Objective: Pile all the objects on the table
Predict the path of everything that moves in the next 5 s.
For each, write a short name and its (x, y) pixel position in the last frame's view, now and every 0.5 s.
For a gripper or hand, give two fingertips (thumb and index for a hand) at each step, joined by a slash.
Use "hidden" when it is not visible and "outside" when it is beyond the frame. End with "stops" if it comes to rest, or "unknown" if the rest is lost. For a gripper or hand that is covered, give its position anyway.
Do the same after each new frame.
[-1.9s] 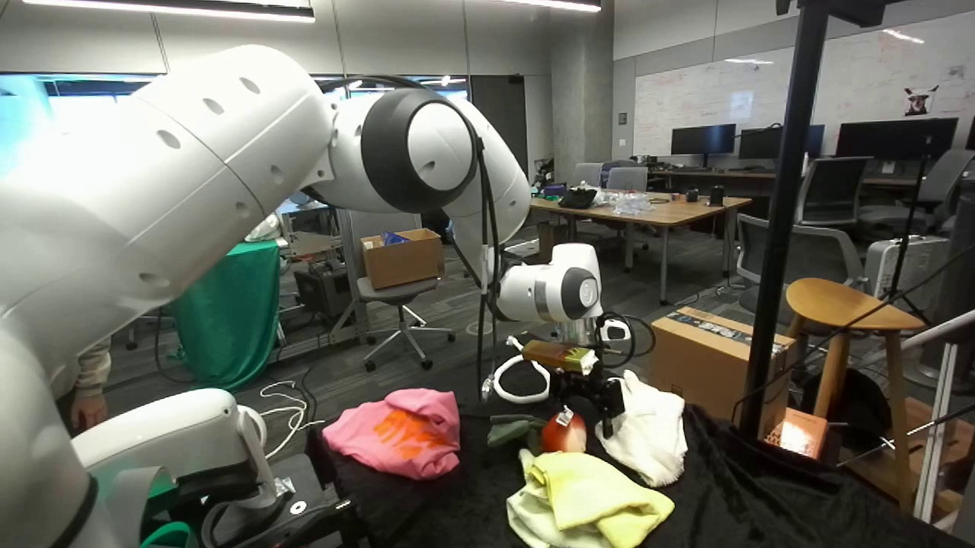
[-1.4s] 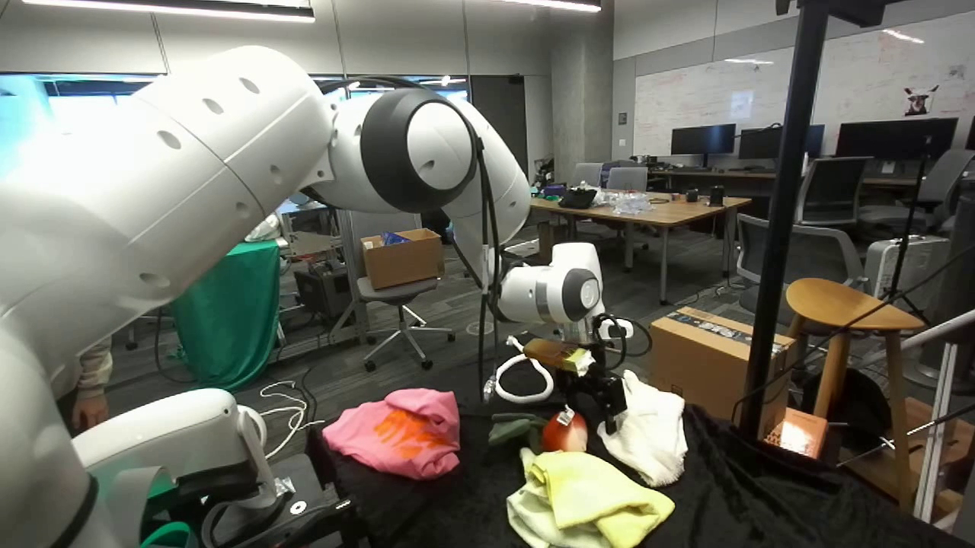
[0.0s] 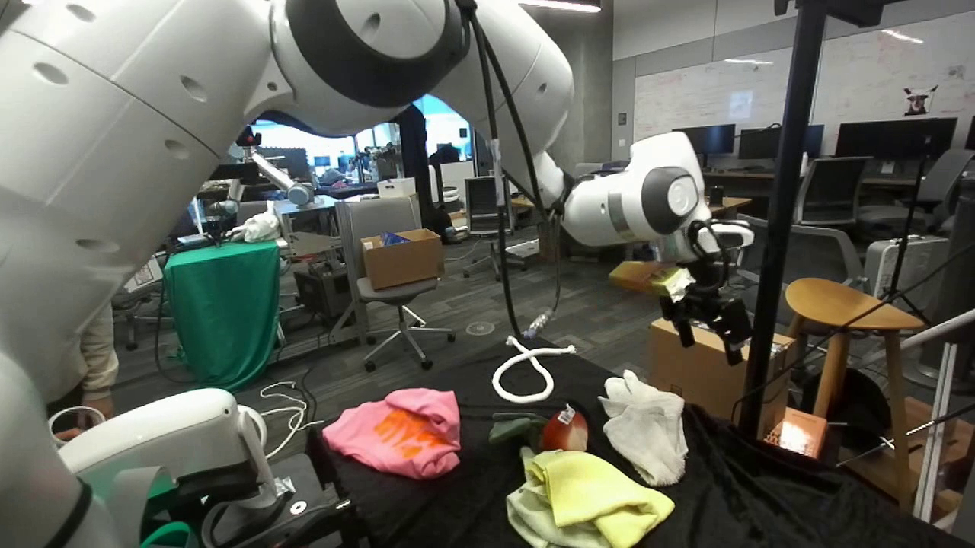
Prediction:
human hand on the right: (82, 419)/(97, 426) (78, 421)/(93, 428) (64, 425)/(79, 434) (51, 430)/(65, 441) (49, 430)/(62, 441) (49, 429)/(61, 441) outside outside outside outside outside
gripper: (735, 363)/(691, 347) (742, 329)/(692, 318) (691, 341)/(645, 330) (679, 375)/(634, 361) (666, 391)/(622, 377) (657, 394)/(614, 379) (681, 361)/(637, 349) (667, 379)/(624, 369) (643, 414)/(600, 402) (653, 423)/(609, 412) (650, 423)/(624, 416)

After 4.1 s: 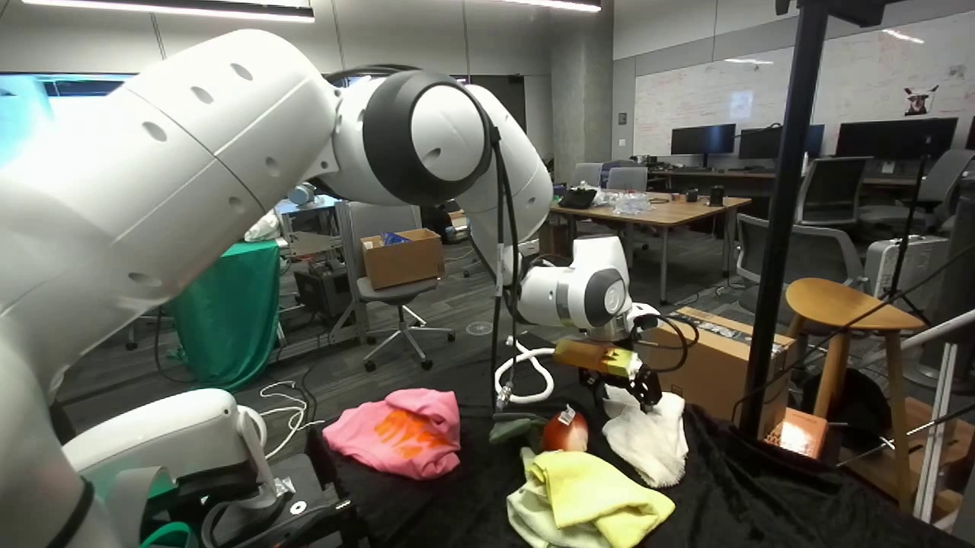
white towel: (644, 435) (646, 436) (647, 437) (647, 434) (645, 423) (633, 396) (626, 359) (625, 346) (627, 349) (610, 383) (586, 428)
human hand on the left: outside outside outside (72, 428)/(87, 431) (59, 400)/(78, 399) outside outside outside outside outside (67, 321)/(90, 323)
human hand on the right: outside outside outside outside outside (56, 422)/(64, 431) (54, 426)/(63, 436) (50, 431)/(59, 443) (44, 436)/(52, 450) stops
gripper: (645, 418)/(601, 406) (654, 424)/(611, 413) (648, 422)/(629, 417) (644, 413)/(641, 412) (644, 382)/(641, 382) (628, 340)/(625, 340) (623, 276)/(620, 277) (622, 209)/(619, 210) (625, 172)/(622, 174) (599, 216)/(590, 219) (609, 222)/(567, 238)

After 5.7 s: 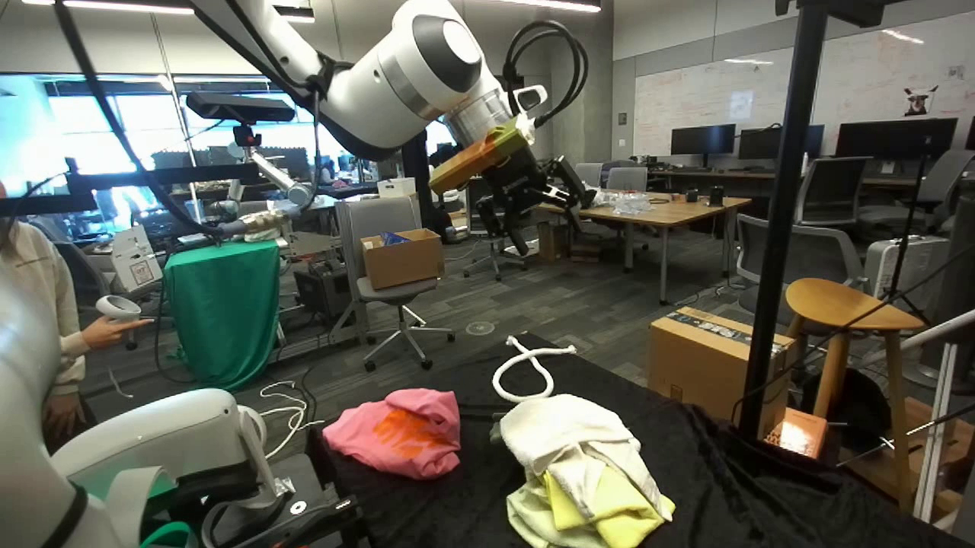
human hand on the left: (120, 318)/(152, 321) (154, 309)/(185, 312) (195, 303)/(221, 307) (185, 319)/(213, 325) (180, 339)/(208, 344) (183, 359)/(209, 362) (188, 368)/(215, 371) (188, 372)/(215, 374) (182, 379)/(208, 380) (177, 387)/(198, 391) outside
human hand on the right: (46, 423)/(58, 437) (71, 402)/(81, 420) (148, 367)/(158, 378) (156, 367)/(167, 378) (161, 367)/(172, 379) outside outside outside (114, 377)/(129, 385) (110, 384)/(125, 393) (108, 388)/(122, 398)
gripper: (578, 229)/(528, 251) (525, 236)/(482, 255) (516, 223)/(476, 241) (511, 226)/(473, 240) (515, 251)/(478, 262) (521, 279)/(485, 287) (521, 302)/(487, 307) (512, 313)/(480, 314) (510, 314)/(479, 313) (508, 333)/(477, 331) (507, 342)/(477, 339)

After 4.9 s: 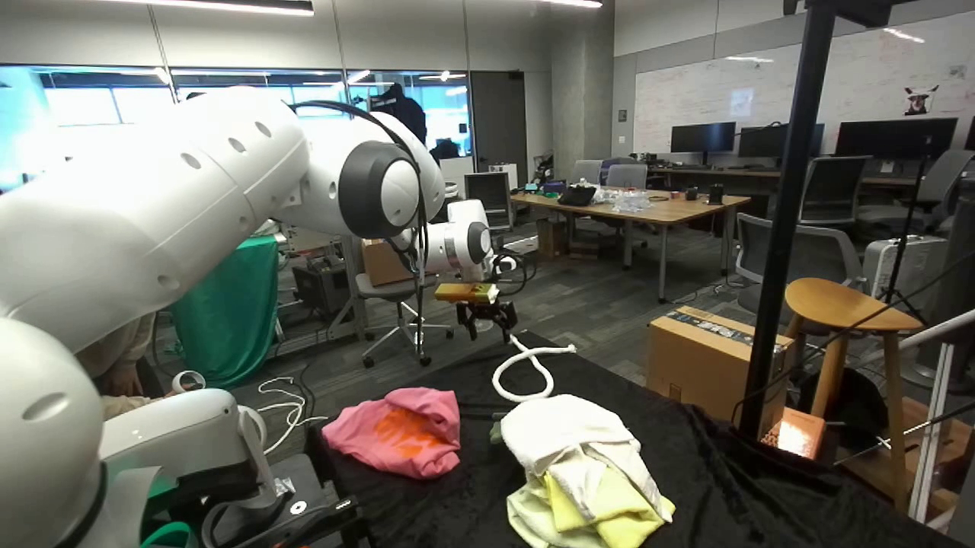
white rope: (527, 368) (527, 368) (527, 368) (527, 368) (527, 368) (527, 370) (527, 369) (527, 368) (528, 371) (535, 358) (545, 341)
human hand on the left: outside outside outside outside outside outside outside outside (137, 378)/(158, 385) (104, 361)/(124, 367) (59, 339)/(77, 345)
human hand on the right: (108, 388)/(122, 397) (108, 389)/(122, 400) (110, 390)/(124, 401) (111, 390)/(125, 402) (111, 390)/(125, 402) (111, 390)/(125, 402) (111, 390)/(125, 402) (114, 388)/(129, 400) outside (131, 378)/(143, 390) (130, 380)/(143, 392)
gripper: (508, 340)/(477, 338) (507, 348)/(477, 344) (512, 352)/(482, 346) (517, 353)/(487, 348) (517, 358)/(488, 352) (511, 360)/(498, 357) (508, 360)/(507, 360) (507, 363)/(507, 362) (512, 361)/(511, 361) (519, 333)/(519, 333) (528, 307)/(527, 307)

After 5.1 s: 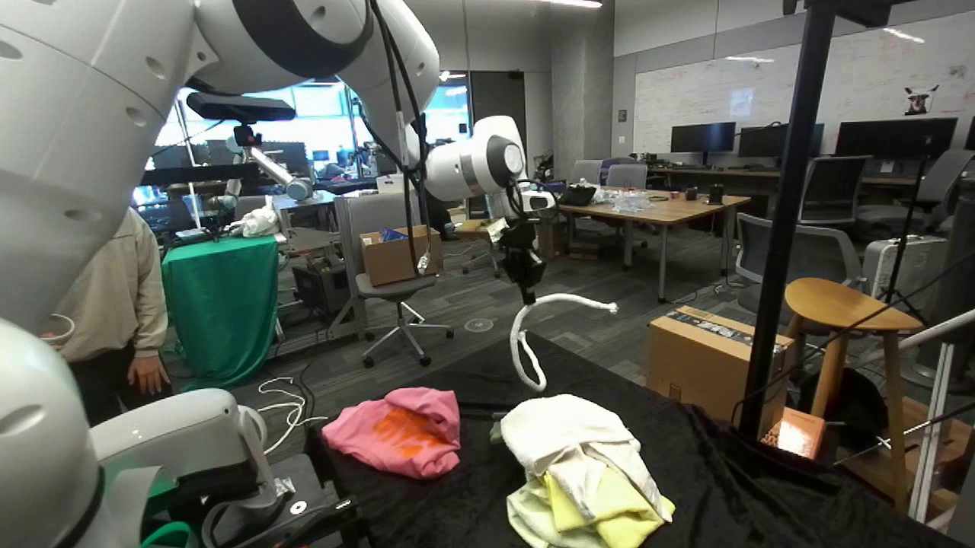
white rope: (548, 336) (570, 327) (591, 317) (604, 311) (603, 311) (580, 369) (572, 412) (574, 449) (577, 485) (577, 498) (577, 498)
human hand on the left: (47, 333)/(64, 339) outside outside outside outside (72, 397)/(91, 408) (68, 401)/(85, 416) (70, 386)/(92, 399) (72, 367)/(102, 378) (77, 367)/(108, 378) (81, 378)/(110, 389)
gripper: (532, 302)/(531, 302) (552, 291)/(551, 291) (571, 278)/(571, 278) (572, 276)/(572, 276) (566, 276)/(566, 276) (553, 329)/(552, 329) (563, 371)/(562, 371) (574, 373)/(563, 366) (553, 339)/(528, 331) (510, 337)/(481, 332) (478, 359)/(450, 351)

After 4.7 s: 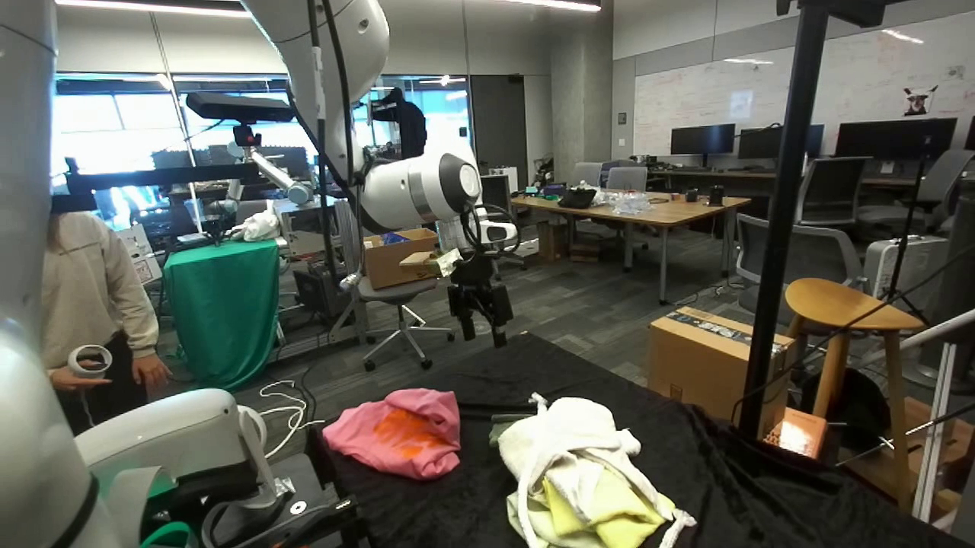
pink cloth with orange print: (398, 432) (398, 432) (398, 433) (398, 434) (398, 434) (404, 429) (437, 404) (480, 376) (517, 357) (531, 374) (528, 406)
human hand on the left: (79, 370)/(111, 381) (83, 382)/(110, 393) (86, 394)/(108, 404) (86, 397)/(107, 408) (81, 388)/(100, 397) (72, 368)/(90, 375) (52, 342)/(69, 349) (38, 330)/(53, 336) outside outside outside
human hand on the right: (136, 381)/(152, 393) (125, 384)/(141, 394) (116, 387)/(131, 396) (116, 386)/(131, 395) (117, 384)/(133, 394) (120, 382)/(136, 393) stops
gripper: (501, 345)/(472, 339) (467, 368)/(439, 357) (443, 397)/(419, 382) (445, 414)/(422, 398) (443, 415)/(426, 403) (442, 404)/(438, 402) (466, 357)/(464, 355) (502, 303)/(500, 302) (531, 286)/(529, 285) (542, 299)/(540, 296) (535, 310)/(526, 298)

